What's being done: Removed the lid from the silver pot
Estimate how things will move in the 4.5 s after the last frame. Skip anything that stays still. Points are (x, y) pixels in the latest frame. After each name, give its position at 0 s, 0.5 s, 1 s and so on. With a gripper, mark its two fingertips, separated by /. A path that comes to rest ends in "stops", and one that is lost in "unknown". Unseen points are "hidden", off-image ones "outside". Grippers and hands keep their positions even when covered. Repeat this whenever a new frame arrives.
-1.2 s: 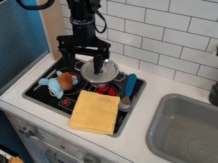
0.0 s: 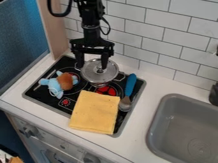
silver pot lid: (100, 71) (100, 71) (96, 68) (87, 60) (77, 52) (63, 56) (59, 60) (68, 63) (70, 64) (70, 64)
black robot gripper: (81, 67)/(104, 69) (90, 70)/(105, 71) (91, 68)/(101, 69) (82, 61)/(92, 61) (73, 53)/(82, 53) (59, 58)/(67, 57) (55, 62)/(63, 61) (65, 65)/(72, 64) (64, 67)/(76, 65) (63, 71)/(82, 68)

